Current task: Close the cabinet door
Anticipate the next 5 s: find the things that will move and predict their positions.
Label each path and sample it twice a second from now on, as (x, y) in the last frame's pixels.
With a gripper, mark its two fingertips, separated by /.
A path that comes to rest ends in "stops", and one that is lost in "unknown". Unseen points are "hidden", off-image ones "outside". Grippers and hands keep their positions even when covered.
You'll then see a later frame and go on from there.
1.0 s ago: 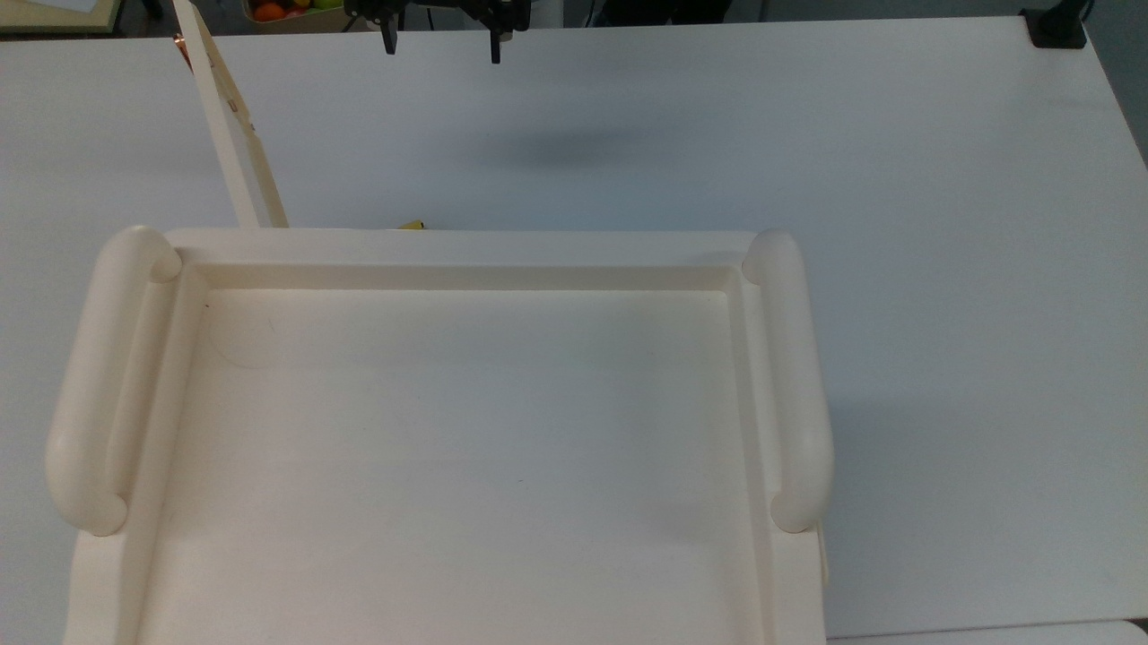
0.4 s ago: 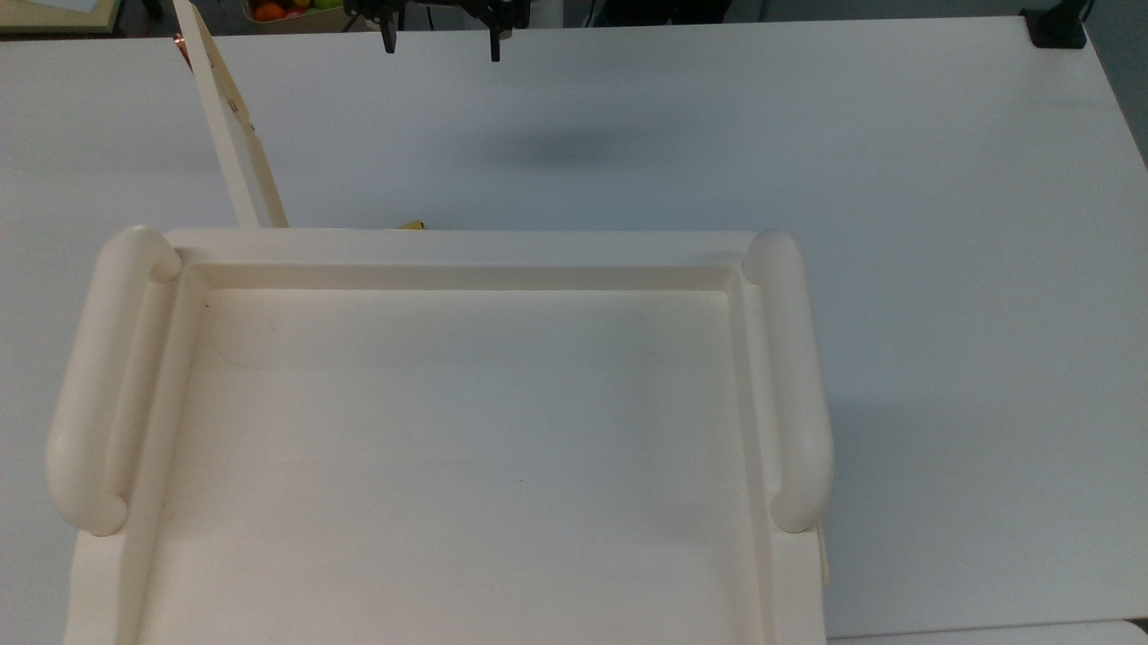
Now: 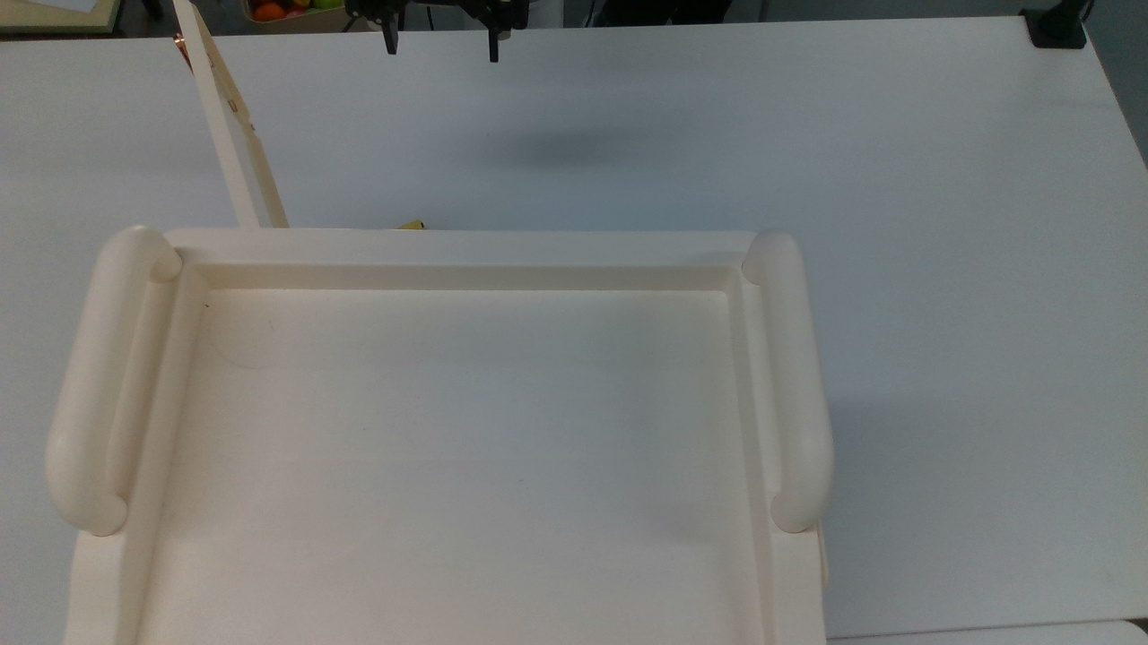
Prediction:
cream cabinet door: (244, 158) (244, 158) (244, 158) (244, 158) (244, 158) (244, 158) (265, 158) (339, 165) (413, 176) hidden hidden
gripper: (396, 52)/(491, 60) (426, 65)/(459, 66) (434, 64)/(435, 64) (358, 20)/(359, 20) outside (95, 60)/(96, 60) (159, 92)/(160, 92) (280, 123)/(281, 123) (421, 184)/(422, 184) (503, 269)/(504, 269) (509, 275)/(510, 275)

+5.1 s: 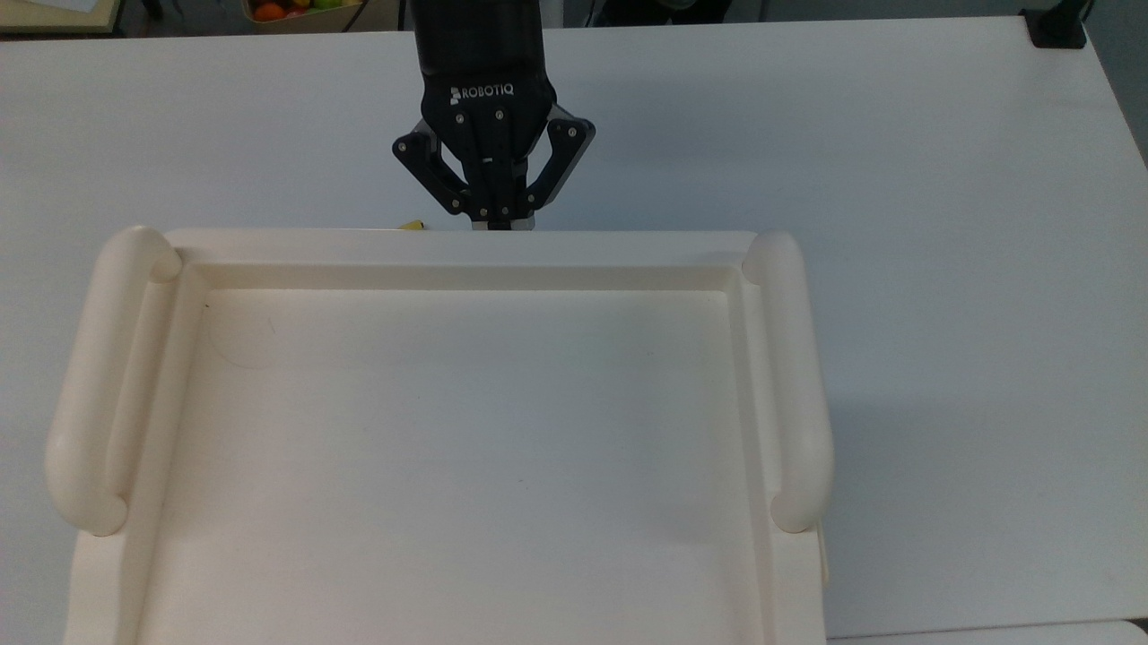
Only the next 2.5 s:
gripper: (508, 280)/(509, 280) (487, 199)/(488, 199) (460, 74)/(460, 74) (417, 48)/(472, 50) (380, 35)/(477, 40) (366, 28)/(464, 34)

